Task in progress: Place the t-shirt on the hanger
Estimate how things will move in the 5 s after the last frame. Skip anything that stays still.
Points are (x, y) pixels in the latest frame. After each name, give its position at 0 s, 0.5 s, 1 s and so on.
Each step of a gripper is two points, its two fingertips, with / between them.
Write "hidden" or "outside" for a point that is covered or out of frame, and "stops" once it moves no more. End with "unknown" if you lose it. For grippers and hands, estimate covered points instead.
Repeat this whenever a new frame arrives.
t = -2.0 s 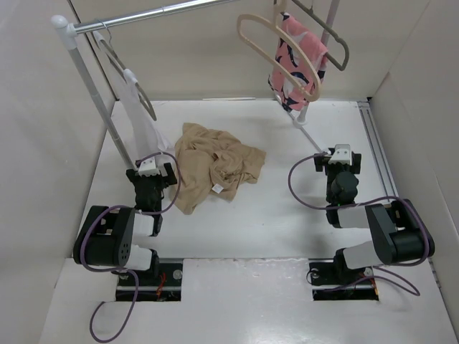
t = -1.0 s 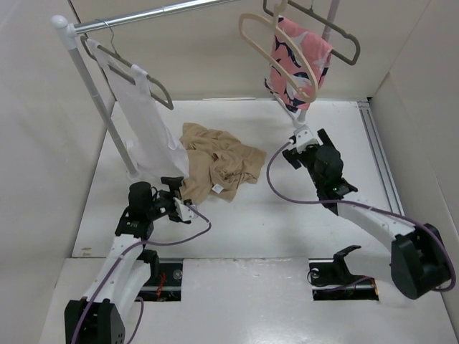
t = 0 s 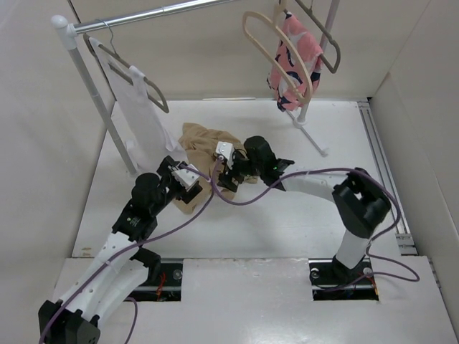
beige hanger: (279, 52) (273, 43) (274, 43) (274, 44) (278, 49) (271, 45) stops
robot's left gripper: (180, 162)/(198, 180) (186, 170)/(199, 181) (215, 152)/(225, 164) (220, 152)/(230, 163) (225, 154)/(227, 156) (216, 149)/(217, 150) (208, 151)/(209, 152) (203, 160)/(204, 161) (201, 165)/(202, 165) (201, 165)/(202, 166) (200, 169)/(201, 170)
robot's right gripper: (217, 185)/(221, 166) (223, 183)/(223, 183) (243, 180)/(243, 180) (249, 176)/(249, 176) (252, 177)/(252, 177) (253, 175)/(263, 154) (245, 167)/(257, 138) (258, 73)/(288, 35) (245, 49)/(259, 43) (254, 47)/(272, 40) (266, 39)/(287, 29)

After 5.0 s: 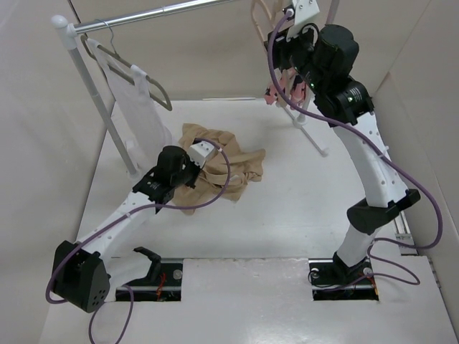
beige hanger: (274, 43) (268, 44) (263, 44) (255, 67) (260, 157) (268, 187) (256, 182) (252, 186) (252, 185) (255, 181) (256, 177)
robot's left gripper: (200, 169)/(201, 170) (199, 170)/(200, 171) (199, 170)/(200, 171) (199, 171)/(200, 172) (198, 158)/(199, 158) (200, 154)/(201, 155) (202, 156)/(203, 156) stops
robot's right gripper: (265, 41)/(284, 31) (270, 50)/(272, 49) (270, 51)/(272, 50) (261, 72)/(262, 71) (283, 170)/(284, 169) (289, 194)/(290, 193) (269, 183)/(270, 182) (269, 197)/(270, 196) (271, 189)/(272, 188) (274, 181)/(274, 181) (269, 184)/(270, 183)

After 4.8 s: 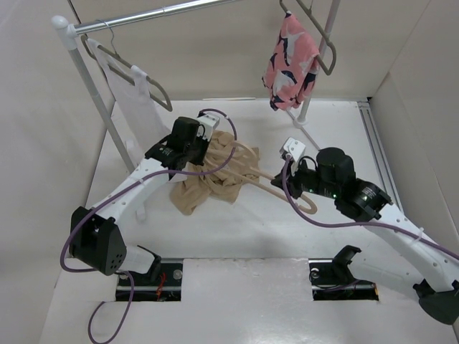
beige hanger: (256, 178) (256, 176) (254, 178) (254, 181) (259, 176) (267, 168) (272, 174) (269, 180) (272, 172) (269, 165) (263, 159)
robot's left gripper: (203, 153)/(205, 154) (204, 150)/(205, 151) (217, 144)/(218, 145) (216, 138)/(217, 139) (235, 147)/(235, 149) (230, 125)/(231, 126) (226, 140)/(227, 141) (230, 141)/(231, 142) (234, 143)/(235, 143) (248, 134)/(249, 135) (246, 133)/(250, 138)
robot's right gripper: (270, 181)/(271, 180) (270, 187)/(270, 186) (263, 179)/(263, 178) (268, 190)/(268, 190) (275, 180)/(276, 179) (295, 166)/(296, 165) (299, 171)/(300, 170) (287, 187)/(288, 186) (286, 171)/(287, 170) (282, 160)/(283, 160) (274, 160)/(275, 159)

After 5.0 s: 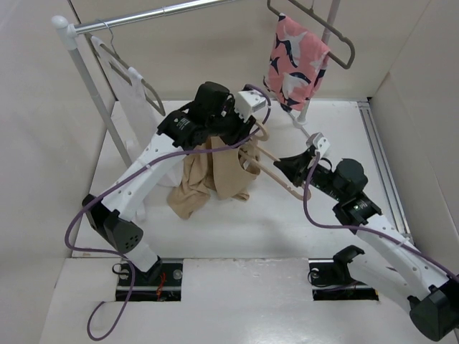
tan t-shirt: (214, 169) (214, 171) (213, 175) (212, 177) (212, 178) (214, 167) (214, 166) (214, 168) (226, 175) (238, 180) (237, 182)
beige hanger: (263, 159) (263, 163) (262, 169) (260, 174) (260, 172) (252, 128) (250, 117) (251, 116) (249, 140) (250, 159) (249, 160)
robot's left gripper: (244, 131)/(249, 138) (221, 118)/(229, 133) (230, 131)/(233, 150) (234, 150)/(233, 164) (233, 159)/(233, 162) (230, 139)/(231, 141) (230, 137)/(231, 139) (230, 137)/(231, 139) (217, 166)/(217, 168) stops
robot's right gripper: (274, 161)/(275, 160) (277, 168)/(277, 167) (275, 171)/(275, 170) (274, 176)/(275, 175) (273, 172)/(274, 171) (291, 132)/(318, 121) (263, 154)/(280, 151) (249, 159)/(249, 159) (295, 150)/(295, 150) (314, 149)/(314, 149) (312, 162)/(312, 162)

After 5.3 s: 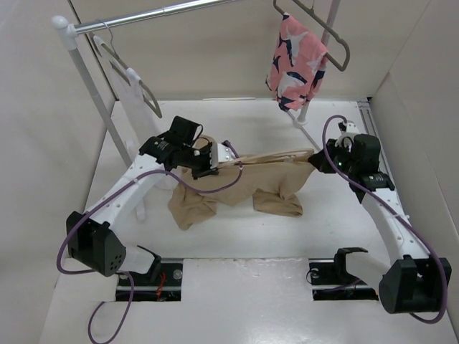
tan t-shirt: (237, 183) (241, 185) (242, 189) (242, 192) (242, 194) (245, 193) (253, 190) (257, 183) (258, 170) (255, 168) (259, 149)
beige hanger: (248, 160) (250, 163) (250, 168) (250, 172) (249, 174) (253, 169) (264, 164) (268, 155) (267, 141) (263, 140) (276, 115)
robot's left gripper: (218, 170)/(218, 173) (216, 171)/(216, 173) (216, 171)/(216, 173) (219, 172)/(219, 174) (220, 171)/(220, 173) (219, 160)/(219, 168) (209, 146)/(219, 162) (208, 139)/(222, 156) (221, 157)/(239, 173) (245, 160)/(246, 161) (224, 166)/(225, 167)
robot's right gripper: (311, 159)/(311, 159) (315, 152)/(315, 152) (283, 150)/(285, 147) (266, 170)/(272, 145) (252, 179)/(254, 171) (252, 172)/(252, 171) (270, 166)/(271, 165) (275, 160)/(276, 159) (271, 141)/(272, 140) (267, 140)/(268, 139) (283, 111)/(284, 110)

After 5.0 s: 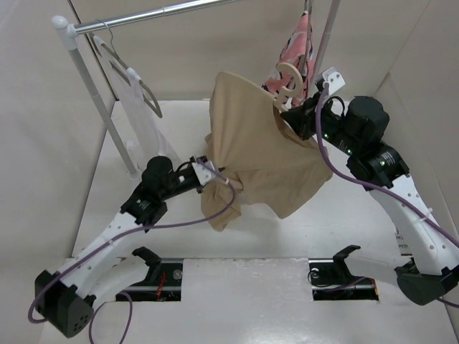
tan t-shirt: (260, 148) (264, 149) (267, 151) (268, 155) (267, 157) (265, 158) (265, 158) (263, 158) (262, 152) (262, 142) (263, 145)
beige hanger: (276, 114) (279, 116) (279, 119) (277, 122) (273, 125) (272, 125) (270, 125) (265, 125) (266, 115) (270, 98) (274, 95)
robot's left gripper: (224, 166)/(225, 167) (215, 163)/(218, 179) (209, 153)/(211, 170) (208, 134)/(227, 156) (227, 142)/(246, 156) (243, 146)/(244, 146) (224, 135)/(240, 143) (237, 138)/(250, 145) (239, 138)/(240, 139) (224, 157)/(224, 159) (221, 183)/(220, 185)
robot's right gripper: (283, 111)/(284, 110) (285, 111)/(286, 110) (284, 115)/(285, 115) (282, 117)/(283, 116) (277, 120)/(278, 120) (276, 121)/(277, 120) (276, 121)/(277, 120) (271, 121)/(272, 120) (274, 111)/(275, 110) (276, 93)/(277, 93) (275, 91)/(276, 91)

